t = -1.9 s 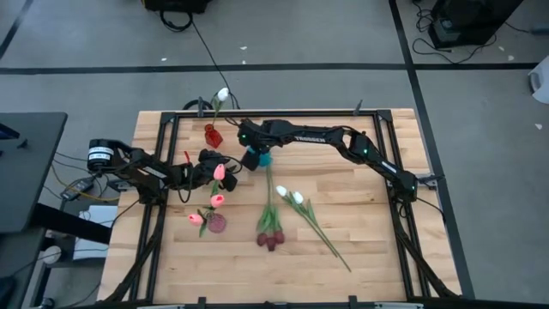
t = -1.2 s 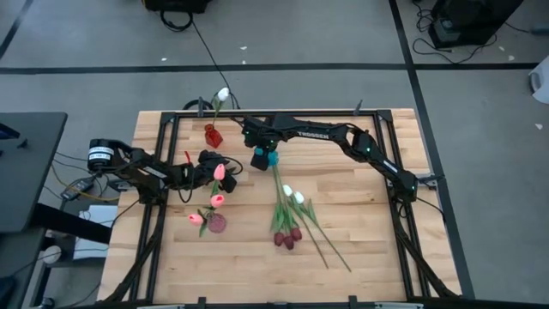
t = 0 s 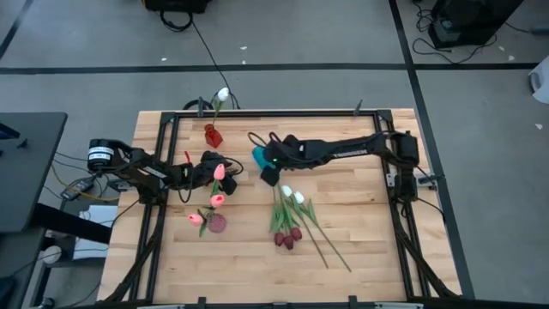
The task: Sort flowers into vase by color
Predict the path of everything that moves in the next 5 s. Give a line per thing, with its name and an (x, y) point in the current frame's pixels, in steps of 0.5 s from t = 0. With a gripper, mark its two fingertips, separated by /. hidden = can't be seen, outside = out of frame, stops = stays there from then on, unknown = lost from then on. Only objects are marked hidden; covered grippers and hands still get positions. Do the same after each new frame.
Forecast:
blue vase: (264, 159) (264, 157) (262, 158) (259, 158) (257, 158) (258, 157) (256, 156) (281, 139) (308, 123) (317, 122) (317, 121)
robot's right gripper: (265, 167)/(275, 153) (266, 169)/(276, 157) (267, 168)/(273, 161) (257, 173)/(266, 162) (257, 172)/(265, 163) (258, 167)/(267, 158) (258, 168)/(267, 159) (260, 165)/(265, 161) (260, 172)/(263, 167) (299, 146)/(309, 133) (312, 127)/(320, 110)

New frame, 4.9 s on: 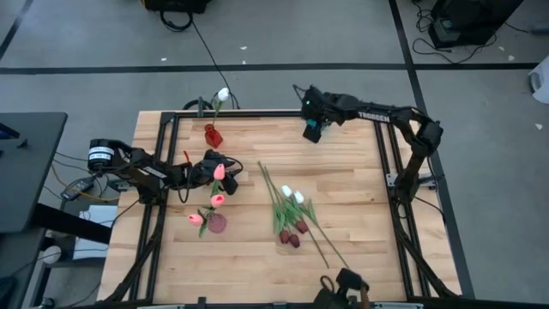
blue vase: (317, 121) (317, 121) (317, 122) (313, 124) (313, 123) (310, 123) (310, 125) (312, 131) (337, 157) (341, 162) (342, 163)
robot's right gripper: (310, 128)/(317, 113) (314, 119)/(322, 103) (318, 131)/(326, 115) (319, 139)/(324, 125) (317, 134)/(325, 122) (315, 132)/(321, 122) (314, 130)/(318, 124) (321, 139)/(324, 132) (336, 155)/(340, 148) (336, 160)/(340, 153) (315, 182)/(319, 174)

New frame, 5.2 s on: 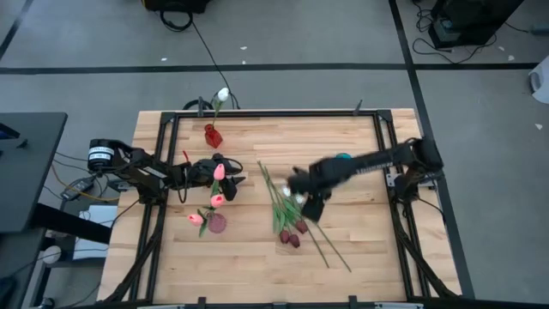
white tulip: (316, 223) (316, 223) (314, 220) (304, 203) (287, 171) (272, 149) (260, 132) (253, 121) (249, 115) (227, 103) (203, 98)
robot's left gripper: (242, 171)/(245, 177) (243, 166)/(247, 173) (243, 166)/(247, 173) (244, 162)/(247, 169) (228, 154)/(232, 162) (235, 147)/(239, 155) (239, 135)/(242, 144) (247, 123)/(252, 133) (254, 129)/(255, 130) (231, 120)/(231, 120) (209, 116)/(209, 116)
robot's right gripper: (316, 206)/(320, 197) (316, 228)/(323, 218) (317, 231)/(323, 223) (318, 216)/(318, 215) (306, 177)/(306, 176) (261, 158)/(261, 158) (250, 137)/(250, 136) (251, 126)/(251, 125) (250, 126)/(251, 124) (254, 136)/(256, 128) (272, 139)/(274, 133)

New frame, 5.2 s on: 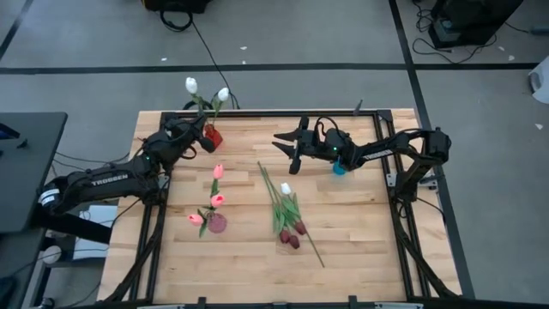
dark red tulip: (285, 206) (285, 206) (285, 206) (285, 206) (285, 206) (285, 206) (285, 206) (284, 206) (288, 205) (292, 197) (288, 182)
dark red tulip: (276, 212) (276, 212) (276, 212) (276, 212) (276, 212) (276, 212) (276, 212) (276, 212) (272, 216) (265, 222) (265, 222)
white tulip: (197, 97) (204, 97) (208, 98) (207, 100) (216, 97) stops
robot's left gripper: (206, 114)/(207, 114) (207, 111)/(207, 112) (211, 117)/(212, 117) (206, 123)/(214, 127) (203, 126)/(211, 132) (211, 138)/(218, 145) (215, 150)/(221, 157) (215, 151)/(221, 158) (222, 159)/(226, 167) (232, 153)/(236, 163) (251, 144)/(252, 154)
robot's right gripper: (272, 143)/(273, 136) (271, 147)/(272, 140) (270, 149)/(272, 142) (271, 155)/(273, 149) (281, 182)/(283, 174) (289, 205)/(291, 195) (288, 217)/(290, 209) (292, 222)/(295, 213) (297, 220)/(297, 219) (303, 193)/(303, 192) (302, 177)/(302, 176)

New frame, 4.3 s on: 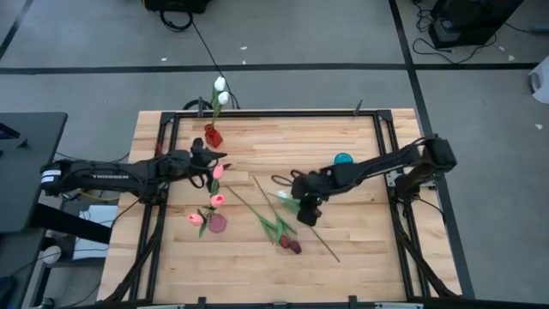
dark red tulip: (293, 203) (289, 188) (285, 173) (282, 163) (280, 162) (278, 160) (278, 152) (279, 139) (280, 136) (281, 137) (289, 136)
robot's left gripper: (226, 155)/(230, 164) (243, 147)/(246, 158) (256, 142)/(256, 150) (265, 147)/(264, 153) (267, 151)/(267, 152) (267, 154)/(267, 154) (266, 147)/(266, 148) (270, 143)/(270, 143) (271, 145)/(271, 146) (272, 143)/(272, 144) (272, 136)/(272, 144)
robot's right gripper: (300, 207)/(300, 206) (303, 181)/(304, 180) (292, 171)/(293, 170) (288, 172)/(289, 171) (286, 170)/(286, 169) (287, 159)/(288, 153) (302, 145)/(304, 137) (280, 157)/(281, 147) (274, 146)/(277, 135) (276, 139)/(277, 132) (278, 136)/(278, 135)

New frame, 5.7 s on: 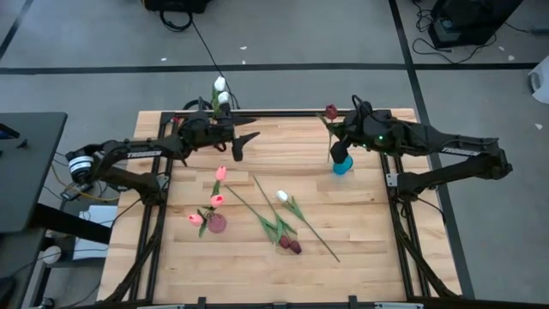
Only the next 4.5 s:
blue vase: (342, 163) (345, 164) (347, 165) (350, 167) (354, 184) (358, 202) (348, 205) (338, 209) (336, 210) (342, 207)
dark red tulip: (330, 127) (335, 127) (341, 127) (346, 127) (344, 140) (341, 154) (328, 156) (314, 159) (306, 170) (305, 176)
robot's left gripper: (255, 120)/(258, 132) (242, 118)/(247, 130) (232, 118)/(237, 130) (229, 121)/(234, 133) (231, 139)/(234, 150) stops
robot's right gripper: (327, 127)/(328, 126) (339, 121)/(340, 120) (344, 123)/(345, 122) (343, 129)/(344, 128) (344, 149)/(345, 148) (337, 152)/(338, 151) (331, 148)/(332, 147) (315, 151)/(316, 150) (312, 163)/(316, 156) (328, 199)/(334, 192)

